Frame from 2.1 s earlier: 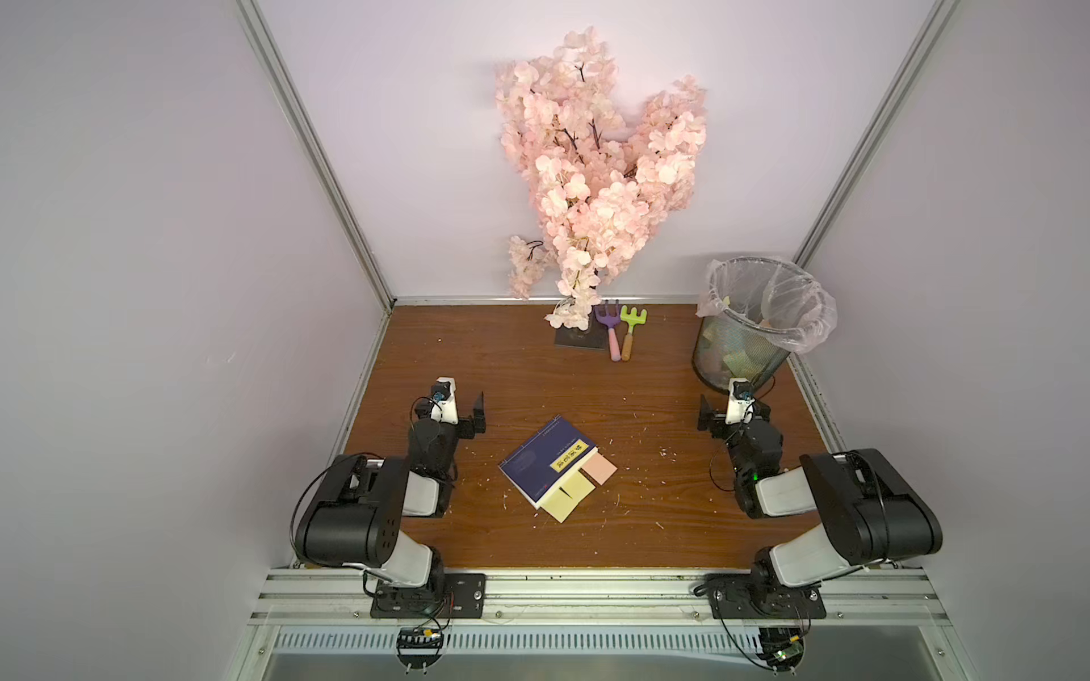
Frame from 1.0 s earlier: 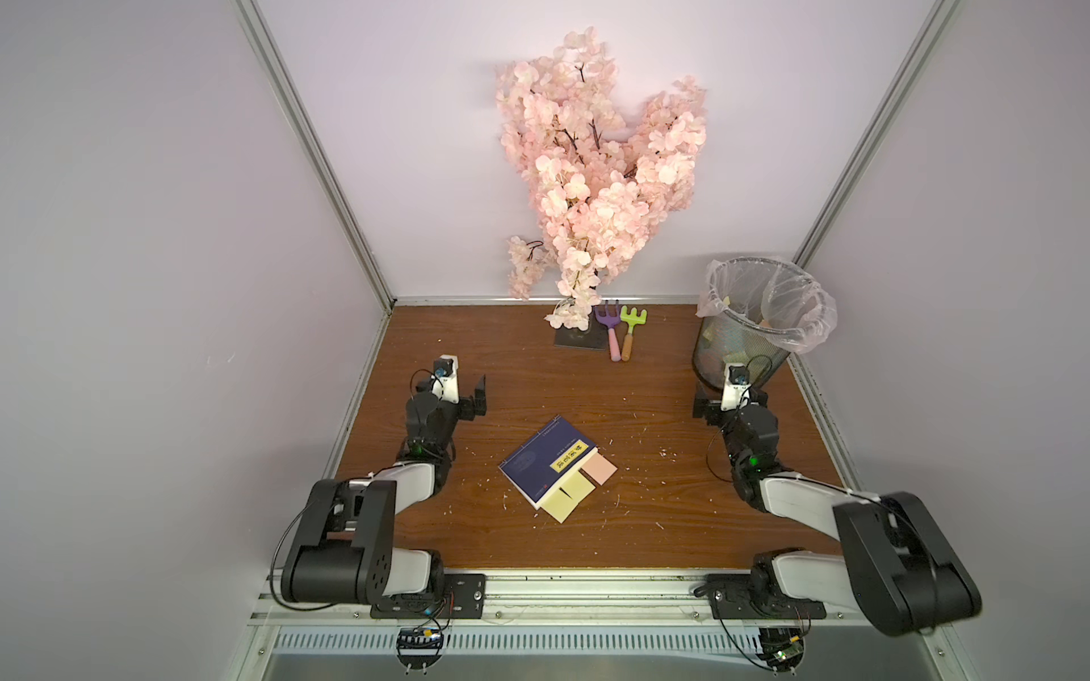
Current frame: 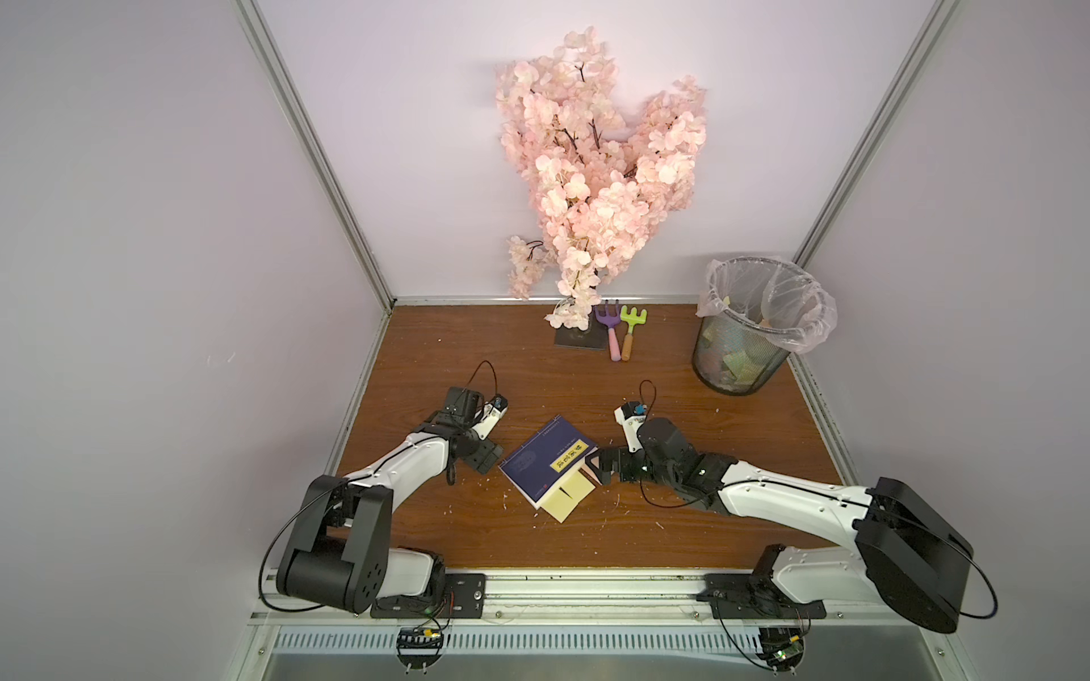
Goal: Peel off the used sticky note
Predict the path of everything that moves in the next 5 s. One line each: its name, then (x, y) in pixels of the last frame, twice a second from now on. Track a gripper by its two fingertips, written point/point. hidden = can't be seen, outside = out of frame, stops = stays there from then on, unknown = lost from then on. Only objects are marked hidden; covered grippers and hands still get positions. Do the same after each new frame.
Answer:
blue book: (548, 461) (555, 465) (569, 470) (572, 470) stops
pink sticky note: (598, 468) (603, 462) (615, 447) (615, 445) (616, 443) (618, 443) hidden hidden hidden hidden hidden
yellow sticky note: (577, 487) (589, 484) (612, 473) (614, 472) (617, 472) stops
robot's left gripper: (467, 429)/(495, 454) (488, 435)/(510, 468) (519, 459)/(535, 497) (521, 426)/(543, 463) (522, 433)/(544, 467) (522, 431)/(544, 464) stops
robot's right gripper: (586, 459)/(618, 455) (586, 454)/(616, 450) (592, 450)/(622, 452) (592, 445)/(622, 450) (578, 441)/(608, 446) (576, 441)/(605, 447) (571, 438)/(597, 444) (569, 441)/(590, 446) (574, 441)/(593, 446) (574, 439)/(588, 447) (566, 445)/(578, 455)

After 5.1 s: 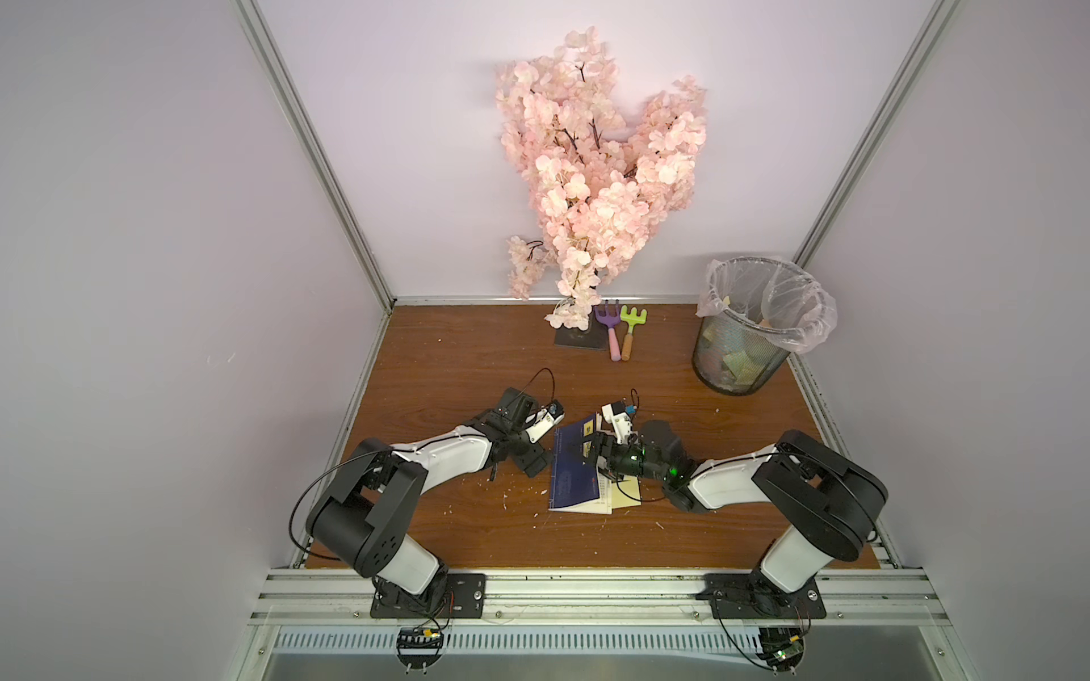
blue book: (579, 466) (578, 466) (581, 462) (591, 450) (594, 446) (594, 446) (594, 446) (594, 446) (591, 445) (588, 441) (586, 436)
yellow sticky note: (622, 466) (621, 465) (624, 462) (634, 458) (635, 455) (635, 455) (635, 455) (633, 455) (631, 455) (627, 450) (622, 443)
robot's left gripper: (526, 427)/(549, 458) (524, 428)/(547, 460) (529, 411)/(552, 446) (562, 423)/(580, 465) (587, 440)/(600, 485) (592, 441)/(605, 480) (588, 444)/(598, 473) (591, 456)/(593, 463) (586, 453)/(586, 454) (586, 453)/(586, 454) (577, 443)/(578, 444)
robot's right gripper: (565, 448)/(577, 457) (572, 432)/(580, 435) (590, 430)/(590, 430) (604, 420)/(604, 420) (602, 415)/(602, 415) (602, 416)/(602, 416) (603, 416)/(603, 416) (605, 415)/(605, 415) (612, 409)/(625, 418) (613, 450)/(614, 450) (598, 455)/(598, 455)

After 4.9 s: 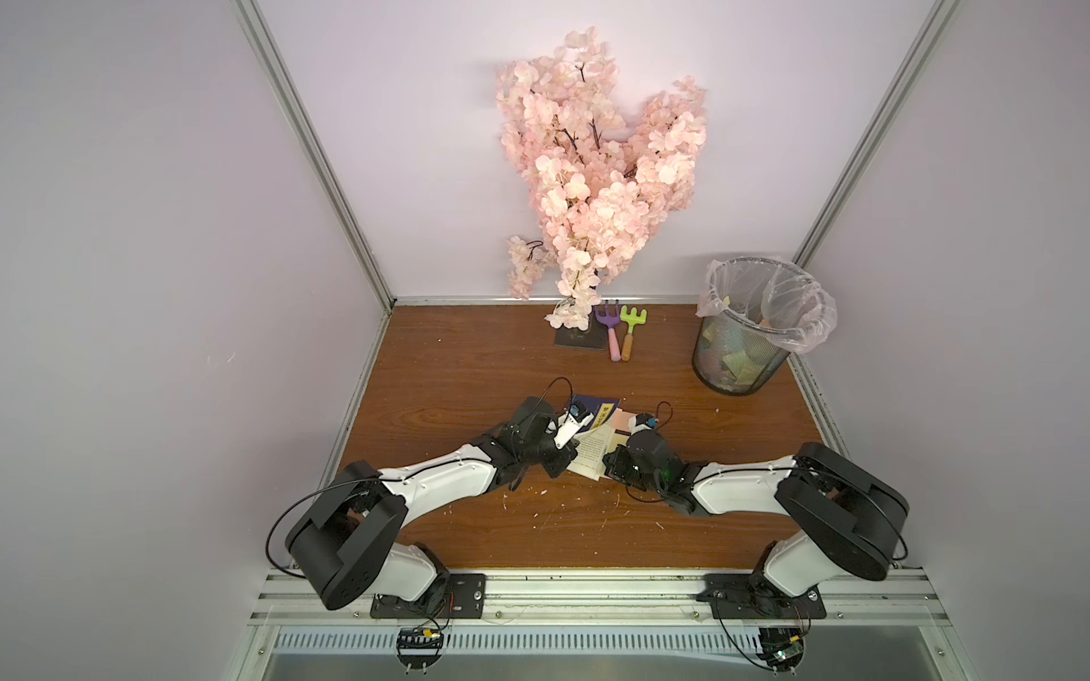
blue book: (586, 436) (585, 435) (582, 434) (576, 430) (566, 428) stops
pink sticky note: (623, 421) (621, 417) (618, 415) (617, 415) (613, 416) (615, 425) (613, 427) (616, 426) (625, 416) (657, 387) (739, 306)
robot's left gripper: (578, 443)/(578, 444) (575, 441)/(576, 442) (576, 442)/(577, 443) (562, 434)/(563, 435) (531, 418)/(532, 419) (522, 420)/(523, 420) stops
robot's right gripper: (603, 458)/(603, 458) (596, 455)/(596, 455) (586, 449)/(586, 449) (581, 455)/(581, 455) (575, 455)/(575, 455) (576, 448)/(580, 450) (623, 429)/(634, 434) (617, 433)/(623, 437) (631, 425)/(631, 425) (650, 391)/(650, 391) (760, 303)/(760, 303)

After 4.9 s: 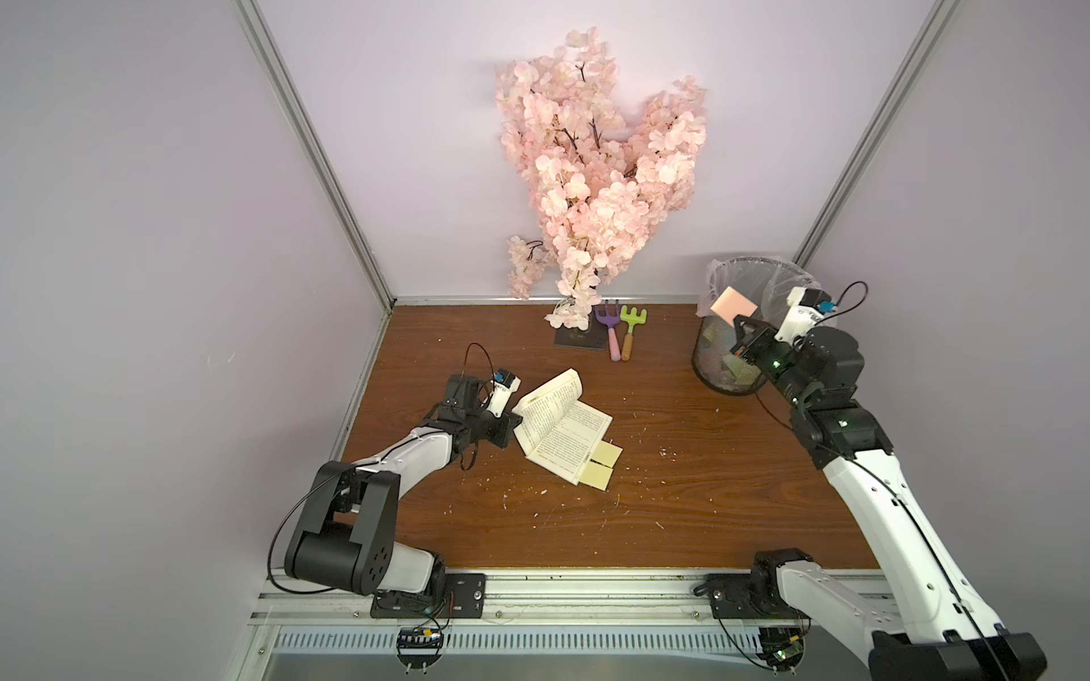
pink sticky note: (732, 306) (766, 303) (765, 323) stops
robot's right gripper: (737, 317)/(737, 317) (771, 297)/(777, 301) (780, 251)/(802, 266) (646, 376)/(664, 383) (588, 444)/(605, 453) (581, 443)/(597, 453) stops

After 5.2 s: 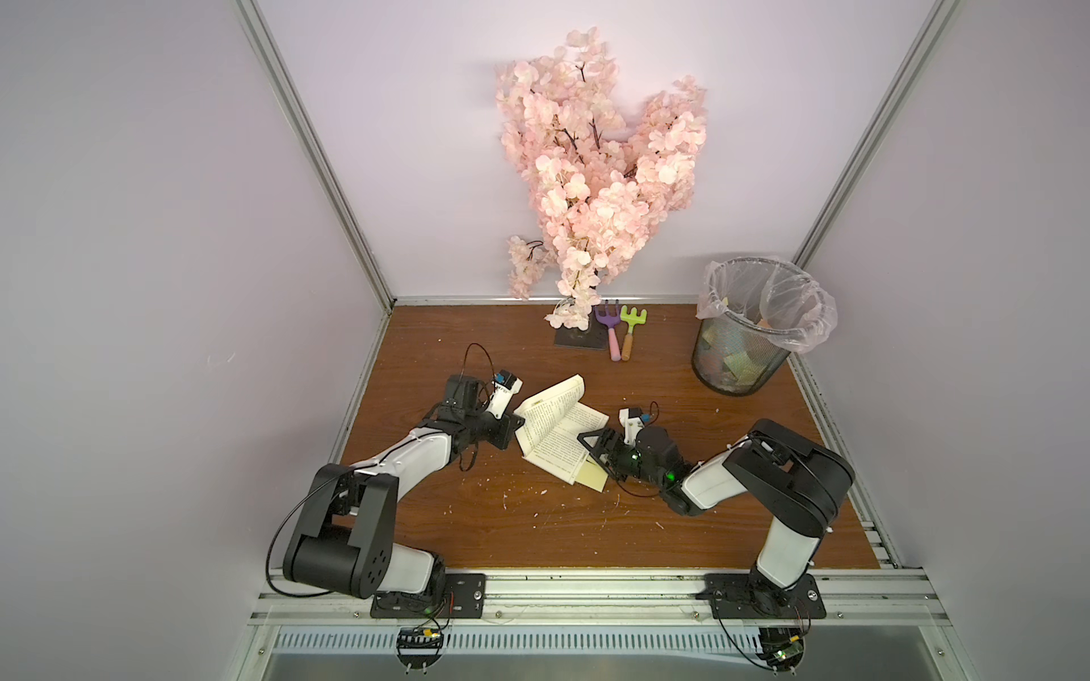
robot's right gripper: (577, 438)/(588, 452) (568, 428)/(579, 442) (569, 428)/(580, 442) (574, 434)/(588, 447) (570, 431)/(584, 444) (567, 425)/(579, 439) (567, 423)/(578, 437) (564, 421)/(575, 435) (551, 409)/(562, 421) stops

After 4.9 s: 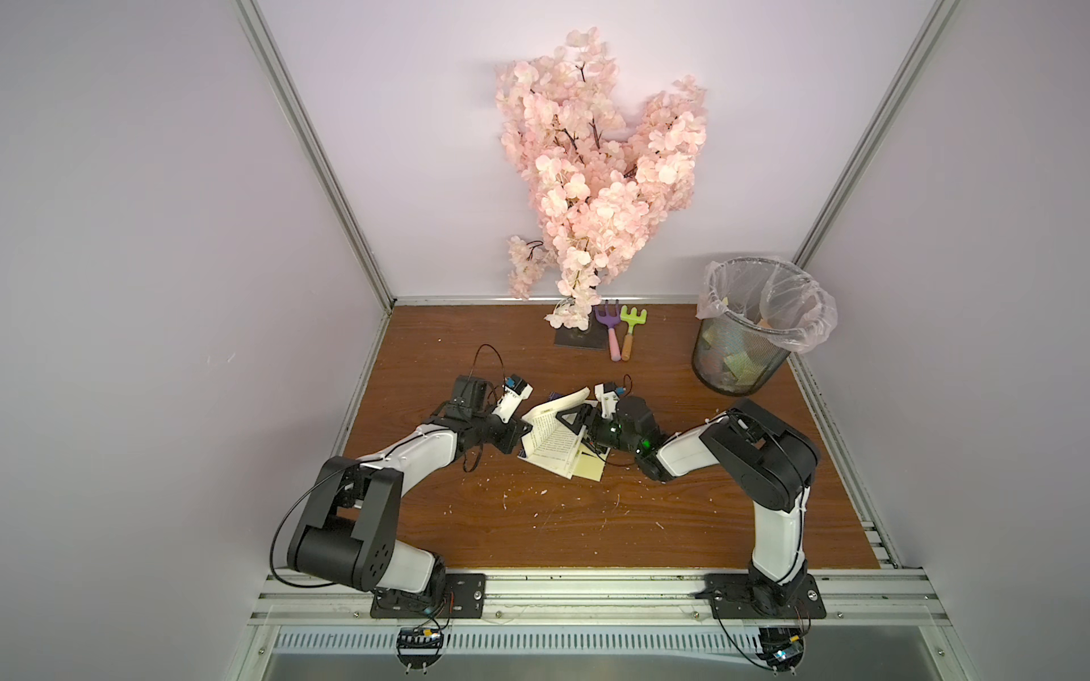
yellow sticky note: (593, 443) (592, 438) (588, 436) (587, 436) (585, 436) (584, 436) (584, 436) (581, 435) (576, 431) stops

